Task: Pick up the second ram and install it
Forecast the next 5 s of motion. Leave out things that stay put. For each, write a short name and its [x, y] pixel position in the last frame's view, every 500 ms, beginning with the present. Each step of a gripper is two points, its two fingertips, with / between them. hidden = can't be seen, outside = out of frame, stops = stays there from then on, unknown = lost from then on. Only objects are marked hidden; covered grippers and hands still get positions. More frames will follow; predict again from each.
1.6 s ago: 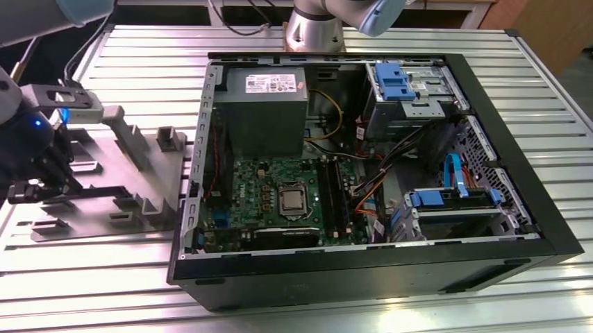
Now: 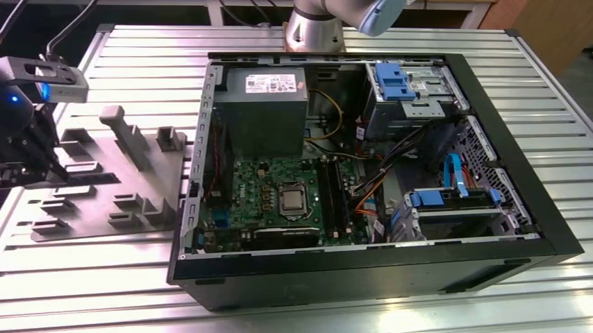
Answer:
blue RAM stick: [71, 181] [68, 178] [65, 176] [61, 172] [56, 167] [50, 162] [45, 156] [38, 150] [30, 142] [21, 134] [12, 125]
gripper: [61, 187]/[61, 188] [60, 186]/[59, 187] [56, 183]/[56, 184] [52, 178]/[51, 179] [46, 174]/[46, 175] [41, 169]/[41, 170] [36, 164]/[35, 165] [28, 157]/[28, 158] [19, 149]/[19, 150] [10, 140]/[9, 141] [2, 133]/[1, 134]

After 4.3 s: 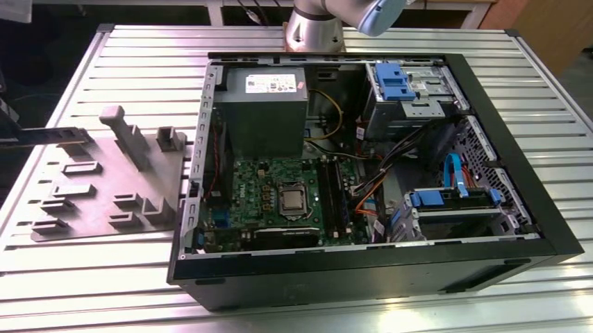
blue RAM stick: [25, 137] [15, 129] [6, 120] [2, 115] [0, 112] [5, 112] [18, 112] [31, 113] [44, 113] [58, 113] [71, 114]
gripper: [14, 144]/[13, 145] [5, 136]/[5, 137] outside outside outside outside [7, 119]/[6, 120] [21, 119]/[21, 120] [36, 119]/[36, 120] [51, 119]/[50, 120] [66, 119]/[65, 120]

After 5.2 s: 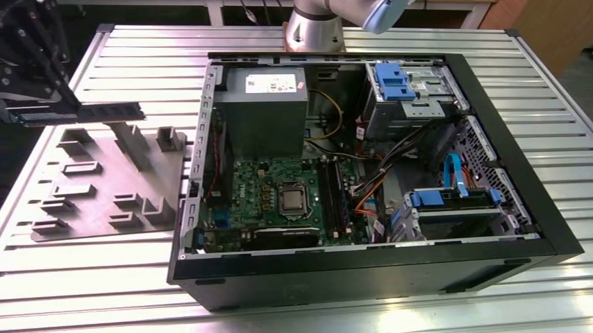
blue RAM stick: [77, 114] [89, 114] [105, 114] [119, 114] [133, 115] [146, 115] [160, 115] [173, 116] [188, 116] [207, 116] [220, 116]
gripper: [71, 119]/[71, 120] [86, 120]/[85, 121] [100, 120]/[99, 121] [113, 120]/[113, 121] [126, 120]/[126, 121] [143, 121]/[142, 121] [156, 121]/[156, 122] [170, 121]/[170, 122] [184, 121]/[184, 122] [199, 121]/[198, 122] [214, 121]/[214, 122]

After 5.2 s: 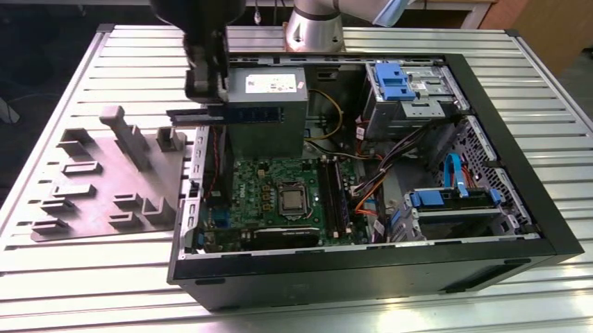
blue RAM stick: [225, 117] [241, 117] [257, 117] [272, 117] [287, 117] [302, 117] [307, 120] [306, 124] [305, 128] [304, 132] [303, 136]
gripper: [220, 121]/[220, 122] [237, 121]/[237, 122] [253, 121]/[253, 122] [269, 121]/[269, 122] [284, 122]/[284, 123] [298, 122]/[298, 123] [300, 122]/[300, 123] [300, 126]/[300, 127] [299, 131]/[299, 132] [297, 135]/[297, 136] [296, 140]/[296, 141]

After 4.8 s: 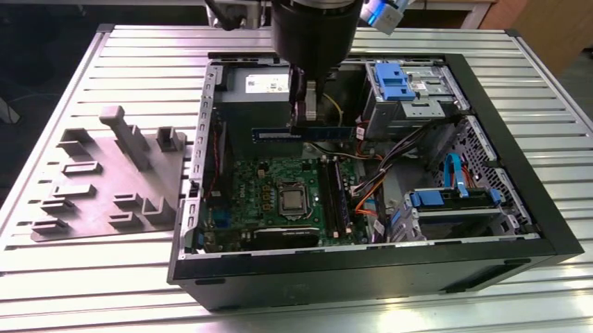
blue RAM stick: [304, 134] [302, 139] [301, 143] [300, 147] [300, 149] [299, 151] stops
gripper: [296, 138]/[297, 139] [295, 143]/[295, 143] [295, 147]/[295, 148] [294, 151]/[294, 152] [293, 154]/[293, 154] stops

